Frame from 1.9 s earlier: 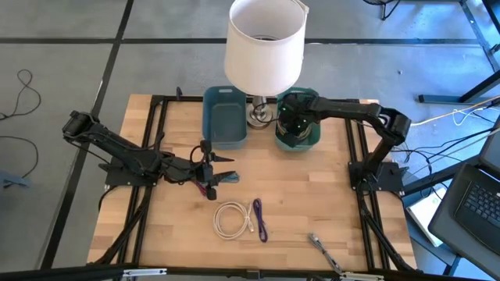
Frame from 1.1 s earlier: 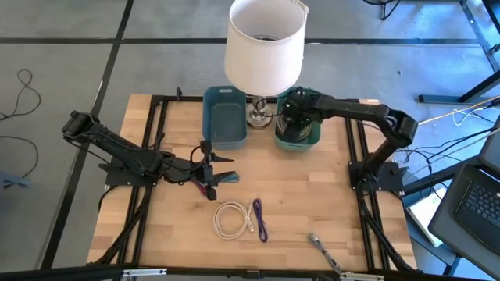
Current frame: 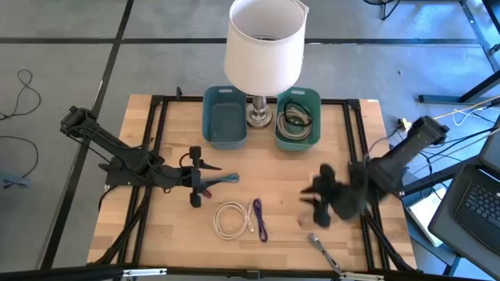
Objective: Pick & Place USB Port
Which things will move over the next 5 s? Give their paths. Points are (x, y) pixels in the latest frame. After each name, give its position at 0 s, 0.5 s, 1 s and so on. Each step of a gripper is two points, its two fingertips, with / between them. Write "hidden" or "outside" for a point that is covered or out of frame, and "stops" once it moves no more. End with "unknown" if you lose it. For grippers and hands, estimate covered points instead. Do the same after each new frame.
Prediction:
white coiled cable: (233, 220) (233, 220) (233, 220) (233, 220) (230, 223) (228, 218) (235, 198) (237, 173) (237, 175) (238, 176) (249, 168)
robot's left gripper: (222, 170)/(221, 181) (218, 196)/(216, 205) (222, 203)/(220, 212) (223, 202)/(221, 210) (226, 206)/(225, 212) (231, 200)/(230, 201) (240, 174)/(240, 177) (241, 151)/(241, 153) (242, 152)/(242, 154) (243, 152)/(242, 154) (245, 151)/(244, 158)
robot's right gripper: (299, 199)/(301, 193) (288, 207)/(289, 200) (287, 205)/(289, 197) (287, 206)/(289, 198) (287, 206)/(289, 198) (287, 205)/(289, 198) (286, 199)/(288, 192) (256, 199)/(257, 186) (241, 205)/(240, 188) (223, 207)/(221, 192) (231, 187)/(231, 186)

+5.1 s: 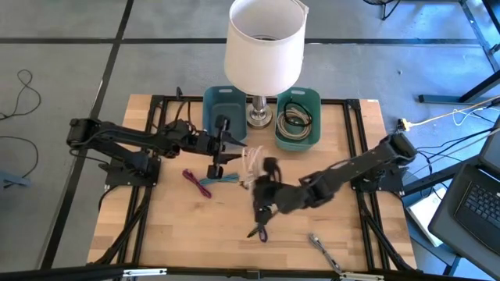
white coiled cable: (252, 166) (282, 152) (312, 138) (307, 118) (294, 116) (294, 121) stops
robot's left gripper: (246, 149)/(245, 157) (248, 160)/(245, 172) (247, 173)/(244, 183) (247, 175)/(244, 184) (246, 173)/(244, 181) (246, 173)/(244, 181) (246, 173)/(244, 181) (246, 173)/(244, 182) (246, 173)/(244, 182) (245, 174)/(243, 183) (214, 184)/(211, 191)
robot's right gripper: (241, 182)/(241, 181) (304, 164)/(304, 164) (298, 154)/(298, 154) (294, 126)/(294, 126) (291, 129)/(291, 129) (288, 130)/(288, 129) (286, 131)/(288, 127) (287, 124)/(290, 120) (302, 134)/(305, 130) (310, 142)/(313, 138) (308, 182)/(309, 177)

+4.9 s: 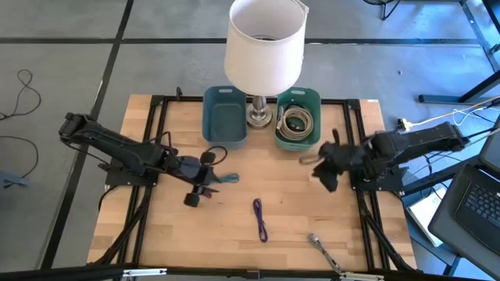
teal bundled cable: (220, 180) (220, 180) (222, 181) (225, 181) (229, 163) (223, 123) (226, 123) stops
robot's left gripper: (221, 184)/(218, 191) (206, 178)/(204, 185) (215, 178)/(214, 185) (216, 183)/(216, 183) (220, 159)/(220, 159) (218, 113)/(218, 113) (220, 120)/(221, 120) (220, 125)/(220, 125) (219, 115)/(221, 122) (207, 114)/(209, 121) (187, 152)/(188, 159)
robot's right gripper: (312, 175)/(314, 170) (296, 194)/(297, 188) (294, 199)/(294, 194) stops

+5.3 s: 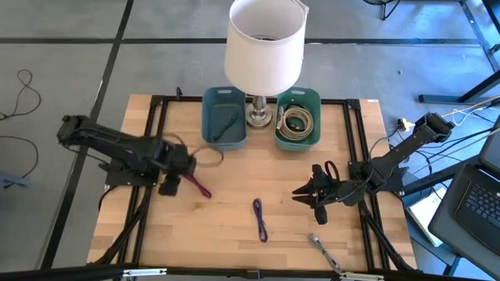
maroon bundled cable: (197, 183) (197, 183) (197, 183) (197, 183) (198, 182) (209, 167) (215, 133) (222, 124) (226, 118) (228, 119) (229, 122)
robot's left gripper: (182, 173)/(180, 180) (199, 178)/(195, 185) (196, 181)/(192, 187) (199, 179)/(195, 185) (197, 183)/(195, 185) (207, 166)/(207, 167) (221, 126)/(221, 127) (226, 115)/(226, 116) (229, 116)/(229, 117) (227, 116)/(227, 117) (228, 122)/(228, 123)

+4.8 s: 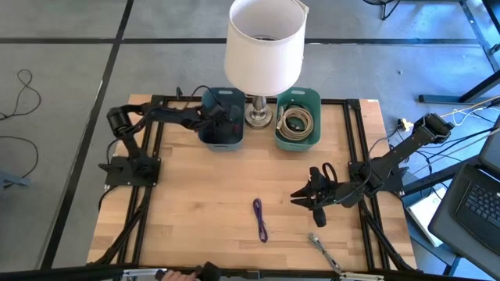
silver bundled cable: (324, 252) (324, 252) (324, 252) (324, 252) (324, 252) (324, 252) (309, 237) (285, 213) (262, 191) (250, 182) (244, 178)
robot's left gripper: (226, 123)/(226, 124) (232, 117)/(230, 122) (228, 107)/(226, 112) (221, 112)/(222, 118) (210, 177)/(207, 184) (216, 186)/(212, 193) (216, 186)/(213, 193) (217, 184)/(214, 190) (232, 182)/(230, 189) (242, 169)/(239, 180) (240, 174)/(237, 184)
robot's right gripper: (291, 202)/(291, 197) (291, 202)/(291, 197) (291, 203)/(291, 198) (292, 204)/(292, 199) (310, 237)/(312, 233) (321, 256)/(324, 252) (320, 250)/(322, 246) (292, 216)/(293, 215) (260, 189)/(261, 188) (250, 183)/(251, 181) (243, 174)/(243, 173)

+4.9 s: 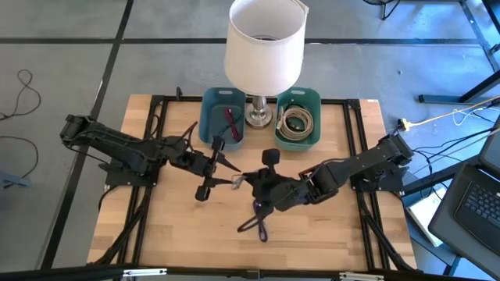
silver bundled cable: (245, 179) (242, 175) (240, 174) (237, 175) (234, 174) (231, 163) (228, 140) (225, 133) (222, 127) stops
robot's left gripper: (240, 174)/(237, 184) (242, 169)/(239, 180) (239, 171)/(236, 182) (242, 174)/(240, 181) (241, 179)/(240, 180) (240, 166)/(240, 167) (236, 129)/(236, 130) (231, 120)/(231, 120) (227, 123)/(227, 124) (227, 122)/(227, 124) (226, 117)/(226, 122)
robot's right gripper: (244, 174)/(244, 173) (243, 173)/(243, 172) (239, 173)/(239, 172) (236, 174)/(237, 172) (237, 177)/(237, 169) (285, 170)/(289, 154) (298, 181)/(305, 167) stops

